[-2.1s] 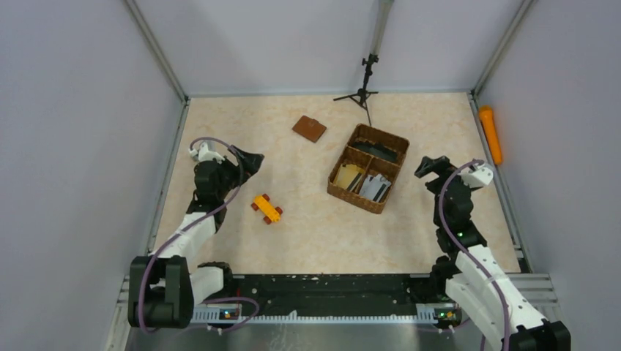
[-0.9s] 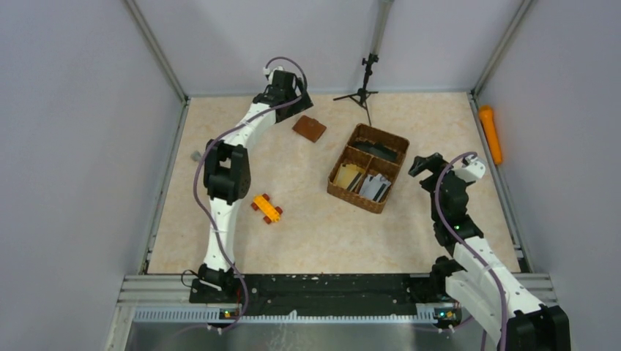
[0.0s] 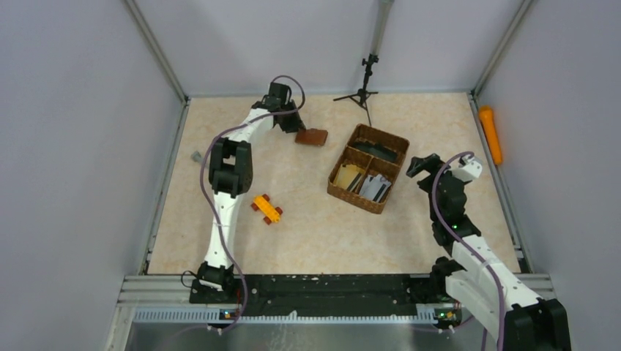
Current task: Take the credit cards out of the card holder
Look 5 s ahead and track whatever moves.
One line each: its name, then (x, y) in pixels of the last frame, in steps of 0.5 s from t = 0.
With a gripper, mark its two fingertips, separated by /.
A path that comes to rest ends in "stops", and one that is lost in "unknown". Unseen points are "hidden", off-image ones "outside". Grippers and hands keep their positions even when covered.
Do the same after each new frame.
brown leather card holder: (311, 137) (308, 170) (299, 190) (299, 194) (302, 194) (304, 194) (309, 196) (314, 199) (321, 203) (326, 205) (319, 202)
wicker divided basket: (369, 168) (369, 168) (369, 168) (374, 159) (380, 148) (379, 140) stops
robot's left gripper: (300, 130)/(304, 128) (299, 155)/(299, 155) (290, 174)/(290, 174) (297, 174)/(297, 174) (300, 174)/(300, 174) (303, 175)/(303, 175) (311, 178)/(311, 178) (313, 177)/(313, 177) (327, 184)/(327, 184) (341, 193)/(346, 197) (335, 192)/(343, 196)
robot's right gripper: (415, 158)/(436, 171) (404, 160)/(425, 171) (392, 168)/(408, 175) (399, 171)/(399, 171) (409, 162)/(409, 162) (386, 134)/(401, 146) (361, 170)/(377, 173) (337, 206)/(345, 206) (335, 204)/(342, 205) (341, 206)/(342, 206) (345, 204)/(358, 206)

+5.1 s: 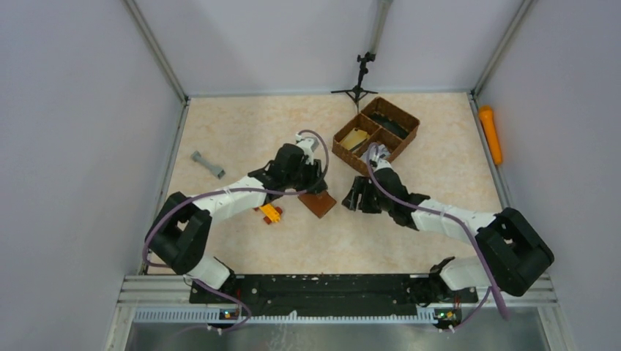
brown leather card holder: (317, 201) (317, 200) (318, 200) (320, 200) (326, 199) (341, 197) (332, 209) (326, 216) stops
robot's left gripper: (319, 185)/(326, 187) (302, 189)/(302, 189) (306, 196)/(306, 196) (307, 196)/(307, 196) (305, 198)/(309, 198) (307, 195)/(312, 195) (308, 199)/(312, 199) (303, 195)/(313, 195) (312, 207)/(315, 207) (316, 210)/(316, 210) (309, 202)/(314, 202)
robot's right gripper: (343, 202)/(357, 204) (330, 196)/(347, 197) (325, 198)/(338, 201) (326, 201)/(329, 202) (336, 193)/(336, 193) (344, 194)/(345, 194) (322, 202)/(330, 199) (337, 206)/(352, 204) (332, 215)/(344, 216) (335, 217)/(338, 217) (340, 211)/(341, 211)

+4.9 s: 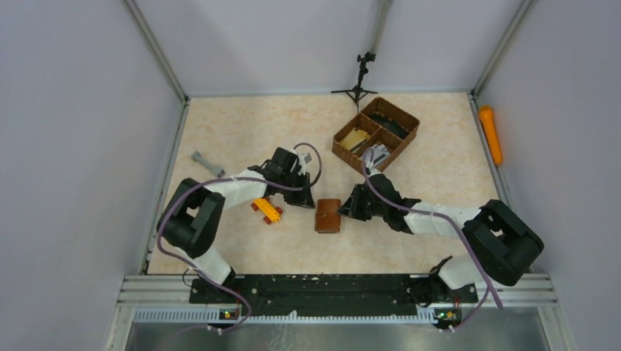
robot's left gripper: (312, 206)/(314, 206) (317, 204)/(325, 206) (320, 208)/(331, 213) (319, 209)/(329, 214) (320, 210)/(332, 216) (322, 214)/(331, 219) (327, 212)/(329, 213) (322, 212)/(328, 212) (313, 213)/(325, 214) stops
robot's right gripper: (339, 211)/(340, 212) (343, 210)/(343, 210) (343, 210)/(344, 210) (344, 211)/(344, 211) (341, 210)/(351, 212) (339, 217)/(350, 220) (341, 218)/(352, 221) (345, 219)/(356, 221) (340, 219)/(352, 220) (339, 220)/(343, 221) (340, 220)/(340, 220)

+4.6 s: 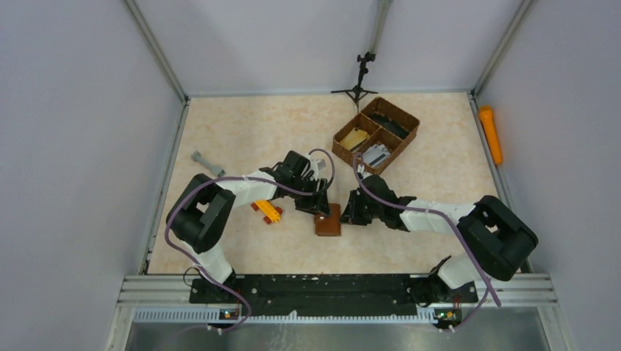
robot's left gripper: (319, 213)/(330, 214) (313, 208)/(326, 210) (307, 206)/(320, 208) (304, 209)/(318, 211) (316, 207)/(321, 207) (321, 210)/(326, 210) (317, 216)/(322, 216) (302, 228)/(308, 229) (293, 224)/(307, 225) (302, 226)/(310, 226) (311, 227)/(311, 227)
robot's right gripper: (339, 221)/(339, 221) (341, 220)/(341, 220) (338, 223)/(349, 223) (337, 221)/(344, 220) (333, 210)/(333, 210) (327, 216)/(327, 216) stops

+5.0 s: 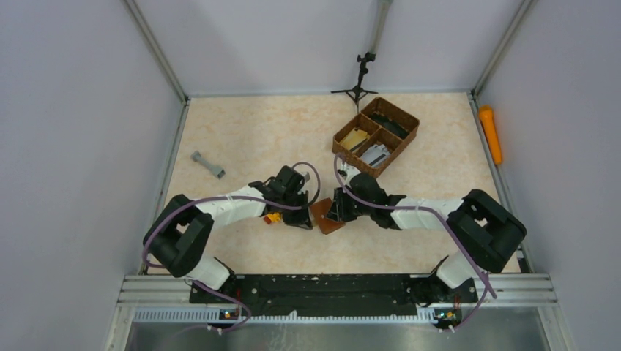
brown leather card holder: (327, 216) (322, 212) (319, 213) (315, 212) (311, 210) (310, 210) (309, 210) (305, 210) (306, 212) stops
robot's right gripper: (327, 215)/(330, 214) (330, 211)/(350, 204) (333, 218)/(347, 212) (318, 223)/(334, 211) (320, 221)/(336, 211) (316, 213)/(329, 205) (316, 215)/(327, 208) (316, 213)/(322, 209) (331, 201)/(333, 200) (324, 215)/(339, 202) (317, 211)/(324, 205)

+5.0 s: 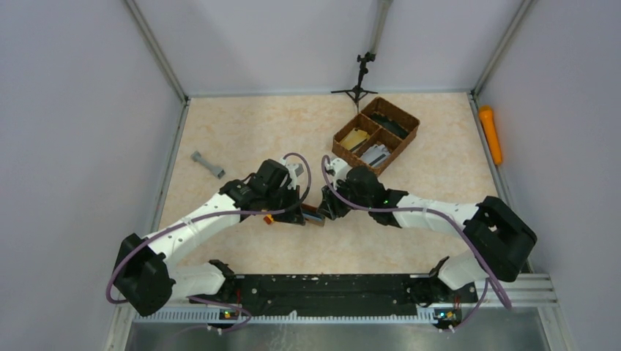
brown leather card holder: (310, 214) (311, 212) (331, 212) (332, 208) (334, 208) (341, 206) stops
robot's left gripper: (304, 222)/(304, 222) (304, 224)/(304, 224) (303, 221)/(303, 221) (311, 205)/(311, 205) (320, 206)/(320, 206) stops
robot's right gripper: (317, 210)/(324, 204) (320, 209)/(320, 209) (351, 210)/(351, 210) (356, 224)/(376, 222) (345, 201)/(365, 197) (337, 201)/(362, 198) (342, 205)/(363, 204) (338, 206)/(362, 204) (333, 200)/(355, 197) (340, 202)/(355, 200) (349, 203)/(360, 201)

